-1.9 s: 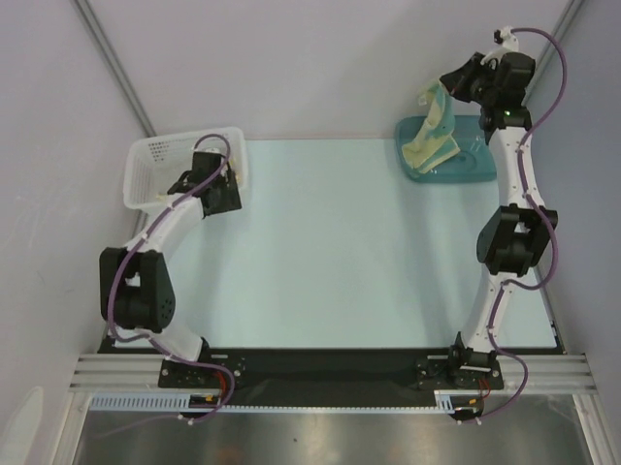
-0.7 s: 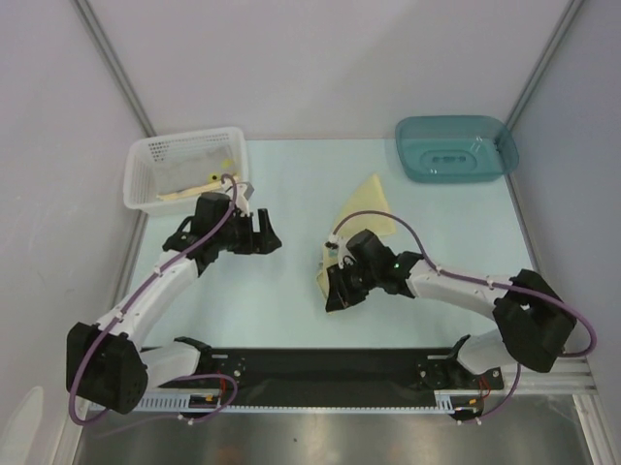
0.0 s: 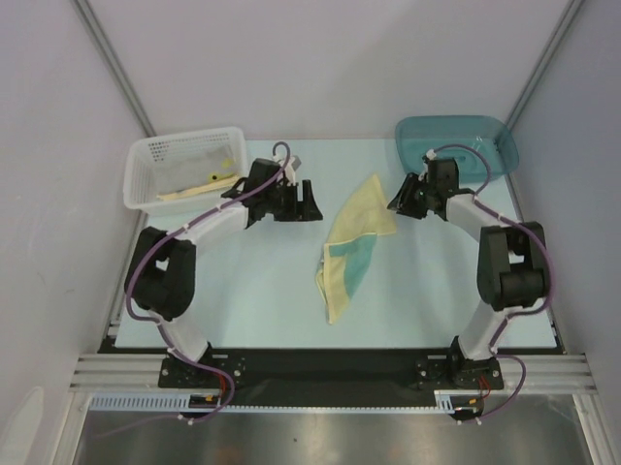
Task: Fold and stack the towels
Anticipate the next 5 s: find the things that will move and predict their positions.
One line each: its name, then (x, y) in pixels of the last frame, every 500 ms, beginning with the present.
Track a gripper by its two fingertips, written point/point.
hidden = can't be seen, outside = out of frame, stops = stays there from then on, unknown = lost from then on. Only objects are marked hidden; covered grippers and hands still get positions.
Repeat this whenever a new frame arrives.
robot's left gripper: (302, 218)/(322, 217) (321, 252)/(337, 254) (342, 253)/(344, 254) (351, 256)/(358, 259) (308, 273)/(323, 278) (304, 290)/(318, 295) (306, 288)/(319, 293) (305, 293)/(318, 298) (320, 316)/(331, 322) (327, 312)/(340, 318) (329, 312)/(331, 313)
robot's right gripper: (388, 207)/(396, 211) (371, 220)/(380, 221) (379, 221)/(391, 222) (385, 232)/(396, 235) (335, 233)/(344, 229) (328, 239)/(333, 235) (331, 250)/(335, 245) (329, 251)/(333, 246) (338, 247)/(338, 247) (339, 240)/(339, 240) (340, 239)/(340, 239)

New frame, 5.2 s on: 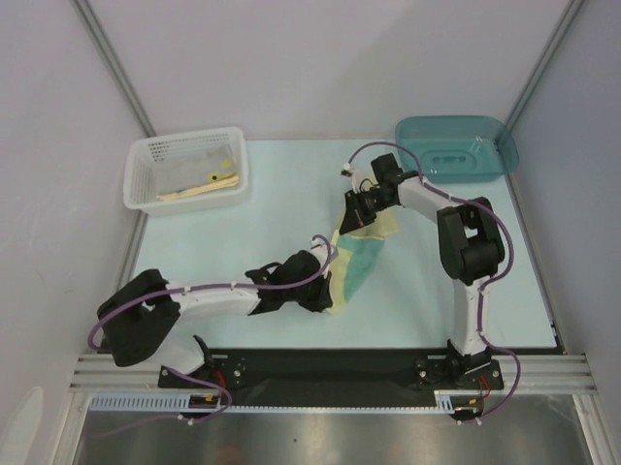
yellow and teal towel: (358, 246) (352, 201) (352, 226) (352, 252) (347, 212) (341, 231) (333, 255) (337, 258) (337, 235) (335, 234) (335, 250)
robot's left gripper: (331, 302)/(331, 302) (313, 202)/(313, 202) (297, 205)/(297, 205) (306, 185)/(306, 185) (305, 140)/(305, 140) (301, 188)/(301, 188) (273, 203)/(273, 203) (309, 184)/(309, 184) (308, 147)/(308, 147) (308, 186)/(308, 186) (301, 230)/(301, 230)
robot's right gripper: (341, 232)/(341, 232) (383, 154)/(383, 154) (418, 173)/(418, 173) (380, 169)/(380, 169) (375, 139)/(375, 139) (370, 186)/(370, 186) (395, 213)/(395, 213) (389, 168)/(389, 168) (369, 157)/(369, 157) (371, 183)/(371, 183) (371, 217)/(371, 217)

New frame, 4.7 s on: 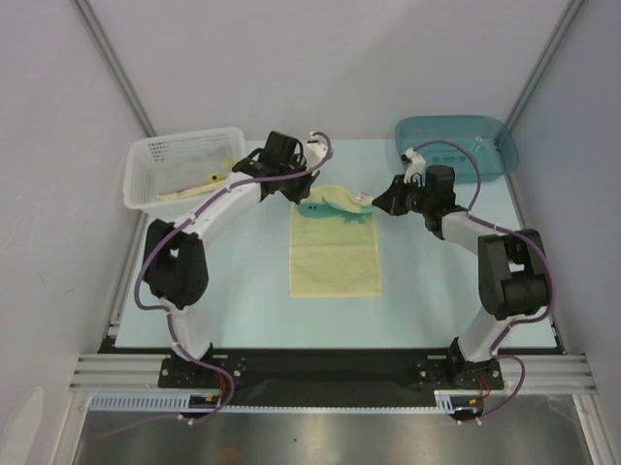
yellow and teal towel: (335, 242) (336, 256) (336, 259) stops
robot's left gripper: (308, 195)/(308, 195) (304, 249)/(304, 249) (301, 257)/(301, 257) (298, 280)/(298, 281) (294, 275)/(304, 286) (301, 289)/(312, 294) (299, 278)/(311, 280) (293, 293)/(305, 294) (290, 278)/(305, 279) (289, 289)/(302, 290) (288, 292)/(300, 293)
robot's right gripper: (374, 201)/(374, 201) (372, 237)/(372, 237) (373, 252)/(373, 252) (373, 273)/(373, 273) (377, 275)/(384, 276) (376, 285)/(381, 285) (375, 278)/(379, 278) (375, 291)/(377, 291) (377, 285)/(381, 285) (372, 290)/(377, 291) (371, 295)/(376, 295)

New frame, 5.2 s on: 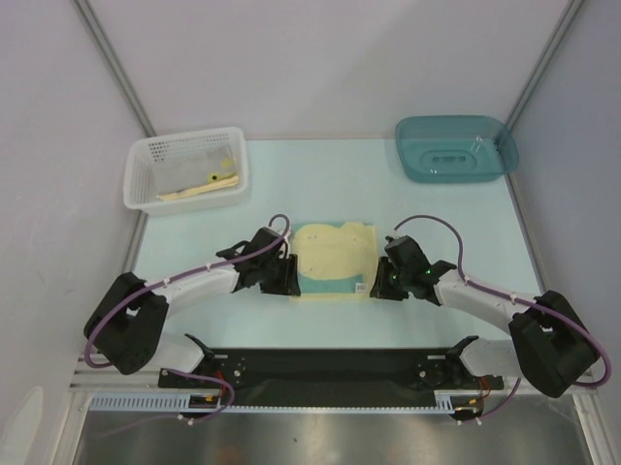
robot's left gripper: (286, 292)/(299, 293) (286, 295)/(297, 296) (287, 295)/(297, 296) (292, 296)/(292, 296) (293, 294)/(293, 294) (294, 300)/(294, 300) (282, 297)/(295, 298) (296, 239)/(308, 240) (287, 237)/(297, 238) (288, 229)/(299, 230) (273, 226)/(289, 227)
robot's right gripper: (372, 294)/(377, 295) (374, 292)/(380, 293) (373, 294)/(379, 295) (375, 294)/(375, 294) (381, 283)/(381, 283) (385, 293)/(385, 293) (384, 292)/(391, 293) (368, 234)/(371, 234) (366, 231)/(367, 232) (367, 224)/(369, 225) (373, 214)/(381, 216)

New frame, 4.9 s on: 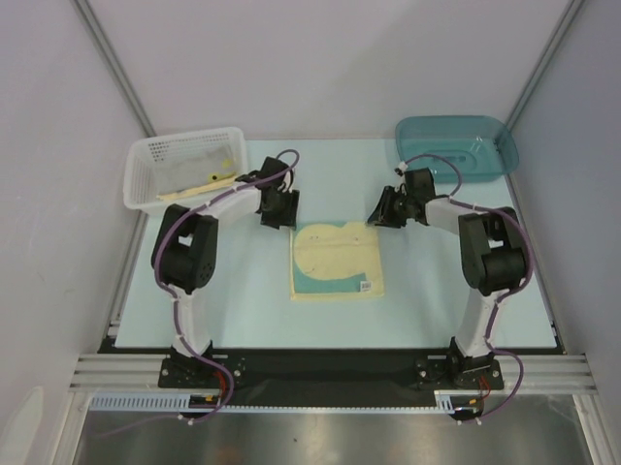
robot's left gripper: (279, 227)/(294, 228) (281, 271)/(295, 272) (290, 287)/(298, 287) (292, 291)/(292, 291) (285, 290)/(294, 291) (291, 227)/(302, 230) (286, 215)/(297, 222) (284, 226)/(294, 233) (283, 220)/(294, 228) (292, 226)/(292, 226) (294, 216)/(294, 216)
robot's right gripper: (369, 220)/(375, 222) (381, 243)/(391, 246) (381, 276)/(392, 278) (379, 282)/(389, 284) (379, 281)/(389, 283) (370, 218)/(381, 216) (371, 222)/(378, 219) (370, 228)/(375, 226) (368, 223)/(373, 221) (372, 223)/(373, 223) (376, 216)/(376, 216)

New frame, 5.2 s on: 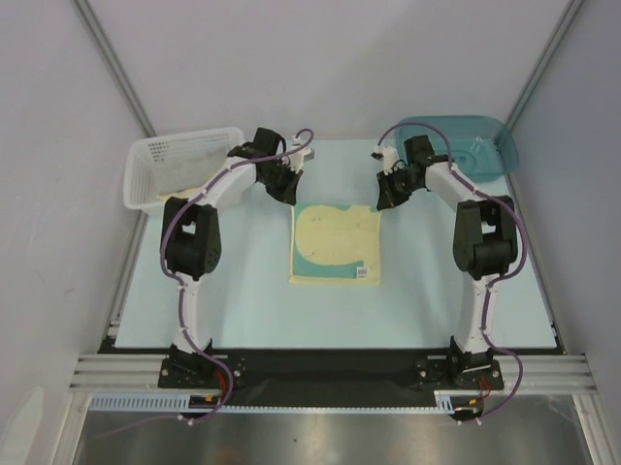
yellow and teal towel: (336, 244) (336, 250) (336, 256) (336, 261) stops
robot's left gripper: (294, 203)/(294, 203) (292, 221)/(292, 221) (290, 230)/(290, 230) (292, 253)/(292, 253) (292, 260)/(292, 260) (286, 263)/(292, 266) (304, 265)/(310, 267) (297, 264)/(305, 267) (290, 266)/(301, 269) (295, 256)/(301, 257) (290, 284)/(291, 285)
robot's right gripper: (379, 208)/(379, 208) (380, 217)/(380, 217) (381, 229)/(381, 229) (383, 255)/(383, 255) (383, 267)/(383, 267) (378, 273)/(384, 272) (367, 270)/(370, 270) (369, 272)/(372, 272) (380, 277)/(382, 277) (364, 264)/(367, 264) (359, 282)/(362, 282)

